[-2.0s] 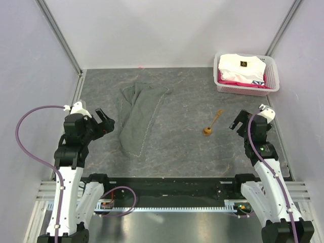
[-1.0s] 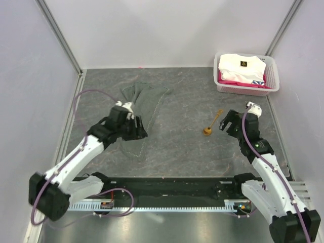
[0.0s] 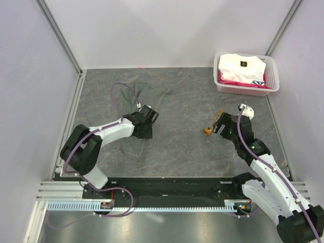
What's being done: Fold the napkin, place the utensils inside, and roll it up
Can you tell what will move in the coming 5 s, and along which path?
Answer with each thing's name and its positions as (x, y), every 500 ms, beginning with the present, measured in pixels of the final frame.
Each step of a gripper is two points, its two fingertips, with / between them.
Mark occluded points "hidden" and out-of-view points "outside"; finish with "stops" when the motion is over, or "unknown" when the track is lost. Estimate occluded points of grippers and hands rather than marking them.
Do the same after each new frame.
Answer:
grey-green napkin: (139, 115) (150, 120) (161, 125) (161, 127) (160, 126) (160, 123) (160, 123) stops
robot's left gripper: (145, 137)/(150, 137) (156, 136)/(156, 136) (192, 149)/(195, 150) (144, 123)/(154, 120) (117, 125)/(125, 119) (113, 127)/(121, 120) (114, 131)/(121, 124) (113, 131)/(121, 124) (113, 132)/(121, 125) (109, 132)/(117, 126) (110, 130)/(115, 124)
robot's right gripper: (214, 124)/(228, 129) (214, 125)/(229, 130) (215, 127)/(229, 132) (200, 146)/(213, 147) (178, 163)/(188, 160) (182, 151)/(192, 150) (180, 144)/(192, 143) (179, 158)/(191, 156) (181, 161)/(191, 159) (186, 159)/(186, 159) (190, 157)/(190, 157)

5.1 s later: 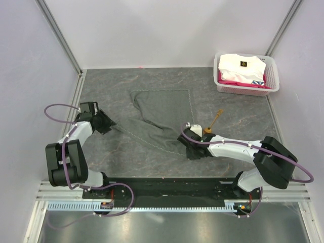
grey-green napkin: (160, 120) (160, 120) (160, 120) (156, 115) (150, 120) (147, 128) (148, 126) (141, 95) (139, 114) (143, 125) (145, 130)
robot's left gripper: (111, 128)/(115, 124) (112, 128)/(115, 124) (117, 126)/(117, 126) (109, 110)/(109, 110) (96, 101)/(96, 101) (76, 116)/(76, 116) (87, 87)/(87, 87) (63, 87)/(63, 87) (61, 85)/(61, 85) (86, 96)/(92, 91) (88, 98)/(100, 89)
robot's right gripper: (191, 157)/(191, 157) (192, 156)/(192, 156) (193, 156)/(193, 156) (189, 129)/(189, 129) (203, 108)/(203, 108) (216, 98)/(216, 98) (195, 82)/(195, 82) (212, 68)/(212, 68) (203, 59)/(203, 59) (171, 74)/(183, 73) (178, 89)/(192, 89)

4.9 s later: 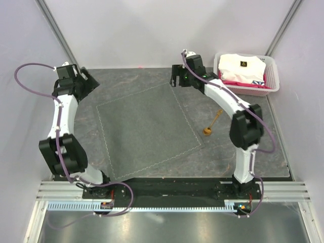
robot's left gripper: (87, 94)/(98, 84) (100, 129)/(111, 119) (105, 136)/(116, 127) (104, 130)/(115, 121) (103, 129)/(115, 120) (103, 128)/(115, 119) (103, 127)/(115, 118) (104, 126)/(115, 117) (112, 132)/(121, 125) (132, 140)/(138, 137) (133, 140)/(138, 138)
robot's right gripper: (171, 82)/(185, 81) (196, 123)/(209, 124) (206, 143)/(214, 145) (204, 144)/(211, 145) (202, 144)/(208, 145) (202, 144)/(206, 145) (202, 144)/(202, 144) (176, 130)/(176, 130) (142, 133)/(144, 133) (160, 122)/(169, 122) (170, 125)/(180, 126)

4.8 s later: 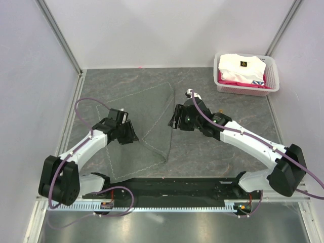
grey-green napkin: (139, 129) (139, 129) (139, 129) (139, 129) (137, 128) (133, 127) (129, 124) (127, 122) (125, 121) (124, 120) (123, 119)
robot's left gripper: (133, 141)/(138, 139) (135, 140)/(139, 138) (136, 139)/(140, 138) (140, 138)/(140, 138) (138, 130)/(138, 130) (114, 112)/(114, 112) (102, 105)/(102, 105) (97, 100)/(97, 100) (93, 101)/(93, 101) stops
robot's right gripper: (169, 124)/(178, 125) (171, 125)/(180, 126) (171, 126)/(181, 127) (171, 126)/(181, 127) (172, 126)/(182, 128) (174, 128)/(184, 129) (174, 130)/(185, 131) (174, 132)/(185, 133) stops

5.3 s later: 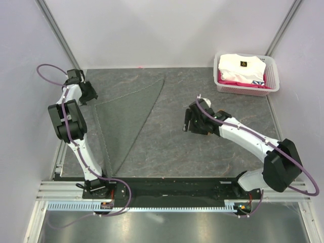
gold spoon: (212, 124) (212, 124) (212, 124) (212, 124) (207, 124) (177, 131) (149, 133) (130, 129) (133, 123) (133, 120) (133, 120)
robot's left gripper: (87, 104)/(96, 98) (94, 106)/(107, 99) (104, 129)/(117, 123) (106, 132)/(118, 126) (106, 129)/(118, 122) (110, 131)/(121, 124) (112, 135)/(123, 128) stops
robot's right gripper: (184, 129)/(196, 131) (204, 116)/(215, 120) (206, 119)/(215, 122) (210, 122)/(214, 123) (210, 122)/(210, 122) (182, 131)/(182, 131) (141, 132)/(141, 132) (130, 125)/(130, 125) (134, 120)/(134, 120) (130, 116)/(134, 118) (140, 103)/(147, 106)

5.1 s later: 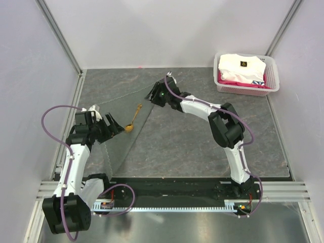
grey-green napkin: (123, 119) (123, 119) (123, 119) (123, 119) (123, 119) (136, 118) (150, 122) (162, 125) (165, 125) stops
gold spoon: (133, 120) (133, 120) (133, 120) (133, 120) (133, 120) (144, 119) (158, 125) (166, 130) stops
robot's left gripper: (112, 136)/(123, 129) (111, 136)/(123, 130) (111, 134)/(122, 127) (111, 132)/(122, 125) (111, 132)/(122, 125) (120, 129)/(129, 123) (126, 127)/(134, 123) (128, 128)/(135, 124) (129, 129)/(137, 125) (128, 133)/(136, 129) (128, 133)/(136, 129)
robot's right gripper: (146, 98)/(152, 101) (153, 102)/(158, 104) (156, 96)/(159, 98) (158, 95)/(160, 96) (159, 96)/(159, 96) (176, 99)/(176, 99) (197, 116)/(197, 116) (210, 126)/(212, 128) (226, 119)/(235, 127) (227, 119)/(234, 124) (228, 121)/(233, 125)

